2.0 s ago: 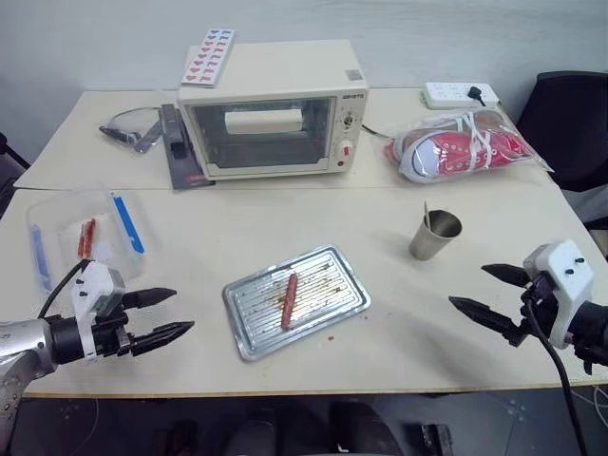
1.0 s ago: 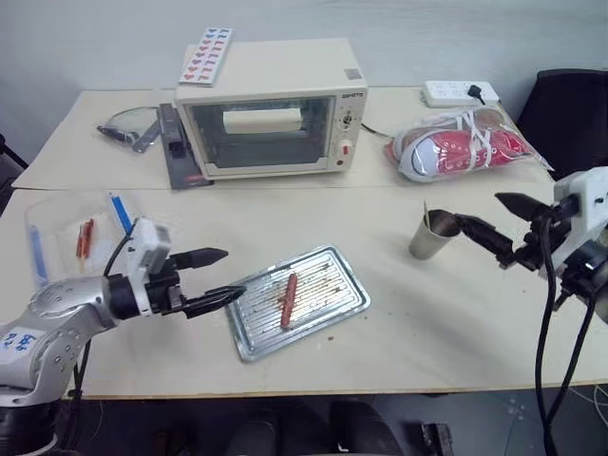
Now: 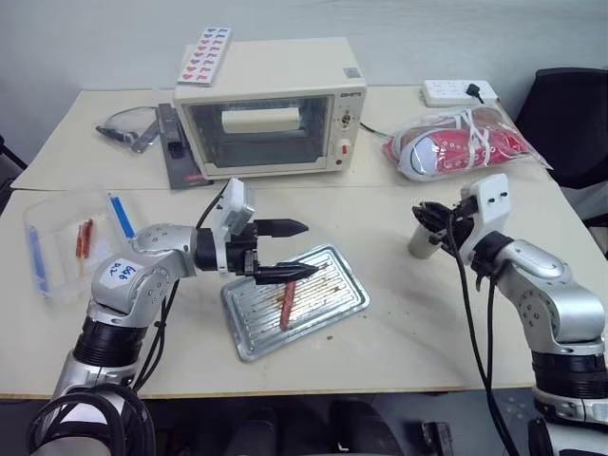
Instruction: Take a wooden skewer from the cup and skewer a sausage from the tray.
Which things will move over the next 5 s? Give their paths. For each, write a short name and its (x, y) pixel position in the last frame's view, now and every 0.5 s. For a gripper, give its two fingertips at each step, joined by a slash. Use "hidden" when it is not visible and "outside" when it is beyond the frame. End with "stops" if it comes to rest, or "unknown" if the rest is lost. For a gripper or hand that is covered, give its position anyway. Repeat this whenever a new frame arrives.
wooden skewer: (427, 225) (440, 215) (426, 168) (395, 169) (363, 170) (357, 167) (357, 163) (317, 179) (249, 207) (231, 221) (227, 222)
left gripper: (309, 228)/(319, 269) (312, 224)/(323, 265) (305, 215)/(325, 255) (322, 195)/(340, 223) (340, 176)/(356, 192) (343, 170)/(356, 181) (344, 169)/(352, 174) (304, 184)/(309, 189) (235, 210)/(239, 217) (213, 224)/(216, 231) (209, 224)/(213, 232)
right gripper: (422, 202)/(412, 208) (440, 188)/(434, 192) (454, 118)/(449, 121) (420, 126)/(415, 128) (385, 133)/(381, 136) (380, 131)/(376, 134) (381, 129)/(377, 132) (366, 161)/(360, 166) (341, 218)/(330, 227) (311, 262)/(300, 275) (289, 284)/(275, 299)

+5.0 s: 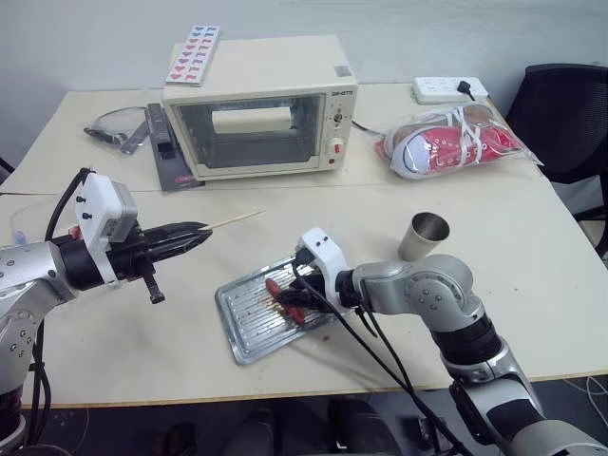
wooden skewer: (227, 222) (230, 225) (233, 225) (237, 222) (242, 220) (243, 222) (247, 223) (260, 244) (282, 256) (280, 253) (285, 256)
red sausage: (285, 301) (288, 303) (293, 303) (295, 299) (298, 293) (301, 291) (313, 291) (359, 279) (357, 267) stops
left gripper: (209, 224)/(213, 232) (213, 228)/(217, 235) (216, 227)/(220, 235) (221, 223)/(224, 231) (226, 221)/(230, 229) (228, 223)/(232, 230) (230, 224)/(234, 232) (242, 242)/(244, 249) (258, 251)/(259, 258) (256, 247)/(256, 255) (261, 250)/(261, 257)
right gripper: (289, 284)/(275, 299) (292, 294)/(281, 304) (298, 302)/(285, 312) (303, 300)/(289, 310) (307, 289)/(297, 300) (308, 287)/(298, 298) (318, 285)/(311, 297) (367, 270)/(362, 286) (369, 259)/(363, 276) stops

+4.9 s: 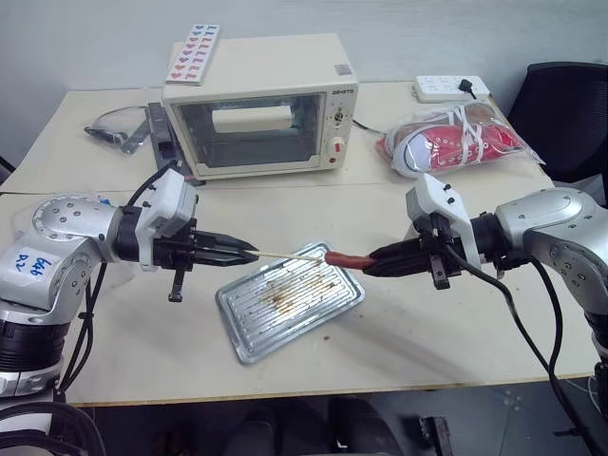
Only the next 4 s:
wooden skewer: (284, 256) (291, 256) (296, 251) (301, 246) (296, 249) (228, 240) (115, 213) (114, 228) (113, 242)
red sausage: (359, 262) (353, 269) (346, 260) (338, 251) (331, 252) (256, 234) (129, 198) (119, 211) (109, 224)
left gripper: (259, 250)/(259, 257) (266, 250)/(267, 257) (272, 246)/(273, 253) (278, 241)/(279, 249) (274, 245)/(274, 253) (209, 245)/(213, 251) (94, 234)/(102, 236) (58, 244)/(65, 245) (22, 254)/(27, 254)
right gripper: (369, 255)/(362, 272) (364, 260)/(357, 278) (356, 252)/(349, 270) (348, 244)/(340, 261) (343, 237)/(341, 268) (360, 206)/(355, 239) (344, 184)/(338, 233) (337, 185)/(332, 234) (330, 186)/(325, 235)

